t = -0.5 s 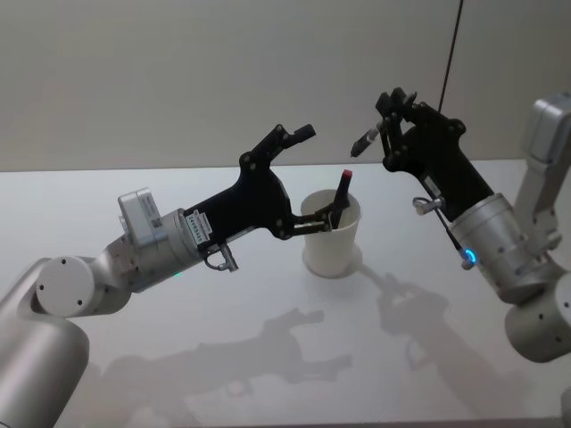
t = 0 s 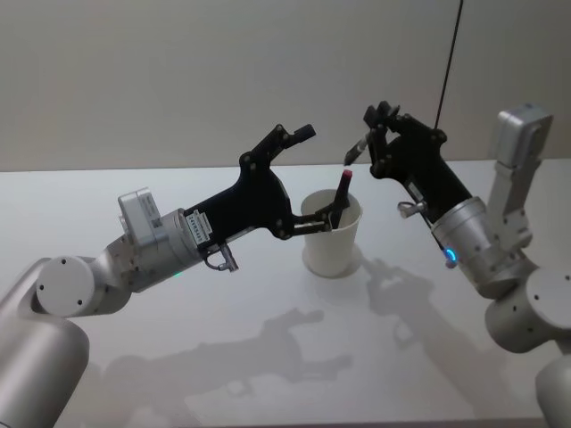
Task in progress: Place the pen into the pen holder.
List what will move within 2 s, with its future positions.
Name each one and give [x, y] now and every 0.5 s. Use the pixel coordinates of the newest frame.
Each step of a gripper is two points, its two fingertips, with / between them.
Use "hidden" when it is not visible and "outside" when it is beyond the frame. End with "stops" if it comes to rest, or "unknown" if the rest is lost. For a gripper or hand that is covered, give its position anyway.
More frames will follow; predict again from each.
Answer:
gray pen with black cap: [371, 136] [349, 162] [337, 210] [333, 225] [331, 235]
robot's right gripper: [370, 111]/[377, 108] [344, 132]/[351, 129] [323, 151]/[341, 143] [310, 158]/[350, 140] [307, 160]/[354, 139]

